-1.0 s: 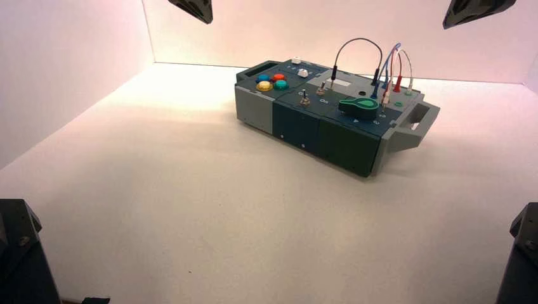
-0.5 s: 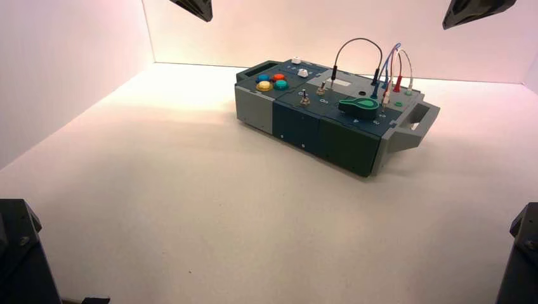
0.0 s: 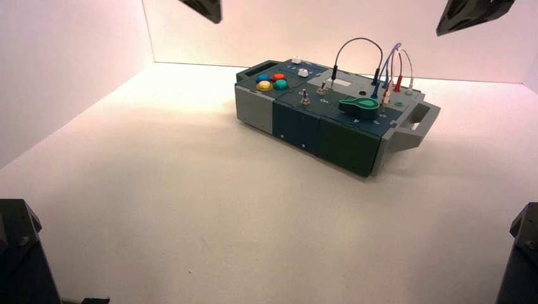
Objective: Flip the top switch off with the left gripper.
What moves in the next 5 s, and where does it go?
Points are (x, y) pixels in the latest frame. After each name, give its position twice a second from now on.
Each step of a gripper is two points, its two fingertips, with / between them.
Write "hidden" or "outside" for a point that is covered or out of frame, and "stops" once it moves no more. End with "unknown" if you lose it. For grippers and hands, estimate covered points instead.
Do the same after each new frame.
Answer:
robot's left gripper: (215, 13)/(215, 13) outside (298, 16)/(298, 16) (302, 29)/(302, 29) (303, 37)/(303, 37) (319, 43)/(319, 43) (328, 56)/(328, 56) (331, 70)/(331, 70) (336, 74)/(337, 74) (338, 78)/(338, 78) (335, 81)/(335, 81)
robot's right gripper: (446, 26)/(447, 26) (449, 57)/(450, 57) (447, 79)/(448, 79) (431, 102)/(431, 102) (428, 104)/(428, 104) (429, 112)/(429, 112) stops

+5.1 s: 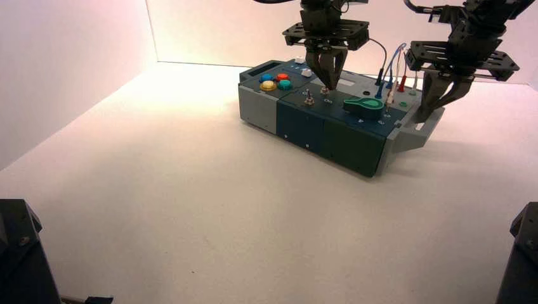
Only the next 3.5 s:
robot's left gripper: (335, 81)/(335, 81) (332, 79)/(332, 79) (329, 78)/(329, 78) (324, 77)/(324, 77) (310, 68)/(310, 68) (304, 58)/(304, 58) (303, 47)/(303, 47) (299, 48)/(299, 49)
robot's right gripper: (430, 112)/(430, 112) (430, 112)/(430, 112) (430, 112)/(430, 112) (430, 112)/(430, 112) (430, 111)/(430, 111) (437, 114)/(437, 114) (443, 98)/(443, 98) (434, 75)/(434, 75)

